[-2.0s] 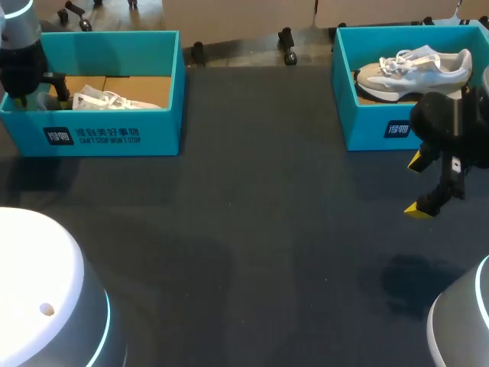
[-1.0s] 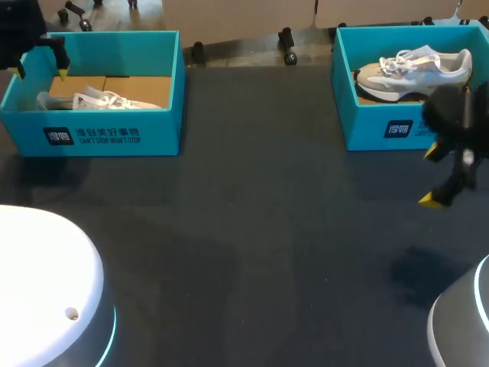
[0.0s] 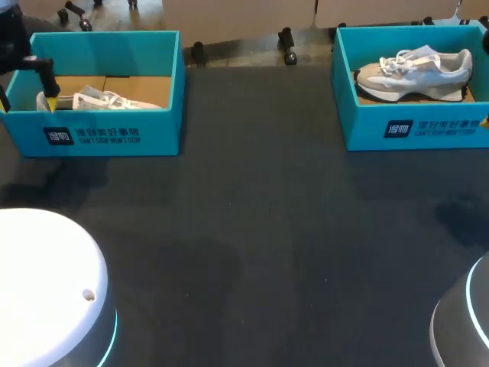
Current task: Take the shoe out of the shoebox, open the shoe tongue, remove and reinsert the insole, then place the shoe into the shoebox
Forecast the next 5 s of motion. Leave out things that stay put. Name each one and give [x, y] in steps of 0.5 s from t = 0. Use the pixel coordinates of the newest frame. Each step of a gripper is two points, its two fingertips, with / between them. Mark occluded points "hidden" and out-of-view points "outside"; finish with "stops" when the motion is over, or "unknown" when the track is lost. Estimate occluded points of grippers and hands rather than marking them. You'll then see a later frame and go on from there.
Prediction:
robot's left gripper: [51, 110]/[9, 111] [58, 122]/[14, 124] stops
robot's right gripper: [486, 128]/outside outside outside outside outside outside [478, 54]/outside [472, 44]/outside [468, 48]/outside [464, 52]/[481, 52] [458, 60]/[475, 60]

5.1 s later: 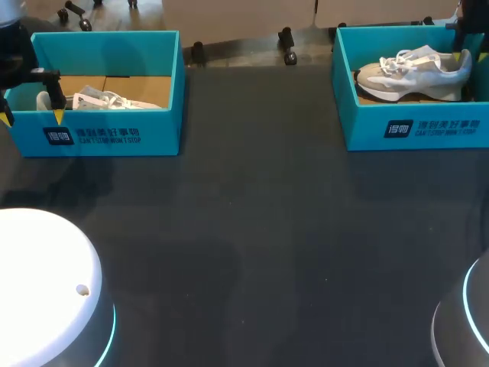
white and beige sneaker: [414, 75] [414, 75] [414, 75] [413, 72] [416, 61] [419, 41] [418, 23] [405, 25] [391, 26] [375, 31] [350, 51]
robot's right gripper: [459, 61]/[476, 61] [461, 67]/[479, 67] [456, 75]/[473, 74] [461, 77]/[465, 77] [464, 68]/[468, 68] [472, 47]/[477, 47] [475, 27]/[480, 27] [473, 15]/[478, 15] [461, 17]/[467, 16] [447, 31]/[453, 31] [428, 49]/[434, 48]

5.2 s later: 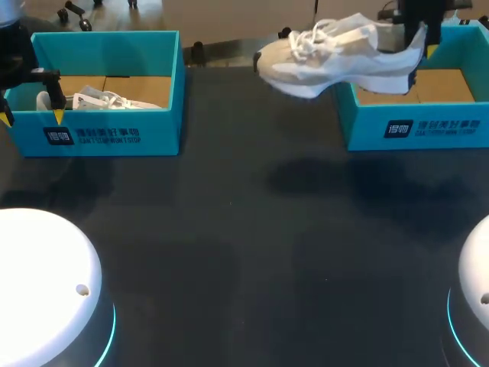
white and beige sneaker: [340, 59] [313, 79] [287, 100] [260, 120] [259, 144] [258, 168] [259, 196] [257, 215] [258, 217] [258, 223] [261, 226]
robot's right gripper: [417, 58]/[424, 57] [387, 86]/[394, 85] [354, 117]/[361, 117] [346, 123]/[353, 123] [346, 125]/[353, 125] [342, 161]/[349, 160] [339, 190]/[345, 189] [331, 205]/[337, 204] [330, 204]/[335, 203] [327, 213]/[333, 213] [331, 222]/[337, 221]

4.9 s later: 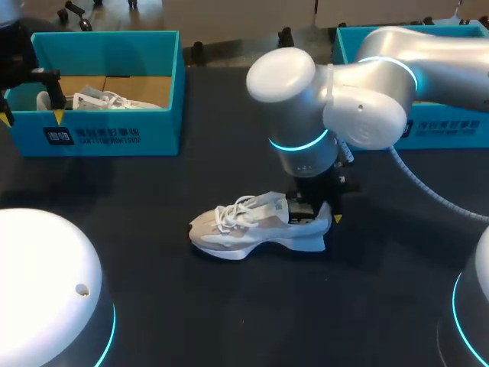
robot's right gripper: [330, 221]/[335, 220] [322, 222]/[345, 219] [309, 218]/[351, 209] [303, 202]/[344, 185] [302, 197]/[332, 168] [311, 200]/[325, 161] [313, 200]/[327, 161] [318, 206]/[325, 166] [342, 222]/[345, 181] [365, 234]/[365, 193] [374, 239]/[373, 199]

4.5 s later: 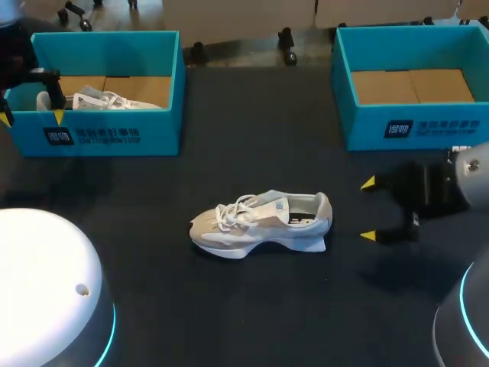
robot's right gripper: [365, 234]/[365, 193] [374, 239]/[373, 199] [373, 235]/[372, 197] [368, 236]/[366, 199] [355, 236]/[354, 200] [338, 235]/[338, 200] [326, 238]/[327, 203] [319, 239]/[319, 203] [312, 242]/[313, 207] [308, 240]/[309, 211] [308, 240]/[309, 211]

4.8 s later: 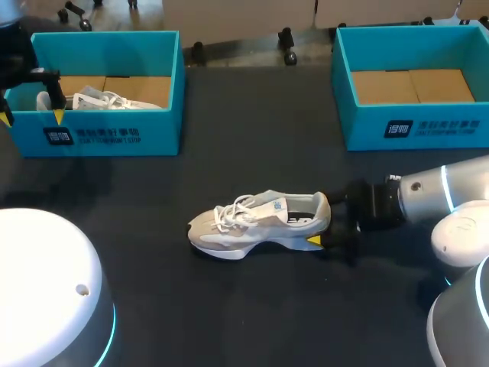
robot's left gripper: [58, 122]/[14, 124] [58, 122]/[14, 124] [78, 113]/[34, 125] [100, 119]/[68, 141] [118, 133]/[107, 164] [148, 152]/[144, 185] [149, 152]/[144, 185] [152, 151]/[167, 181] [166, 157]/[200, 176] [188, 174]/[229, 182] [215, 187]/[258, 194]

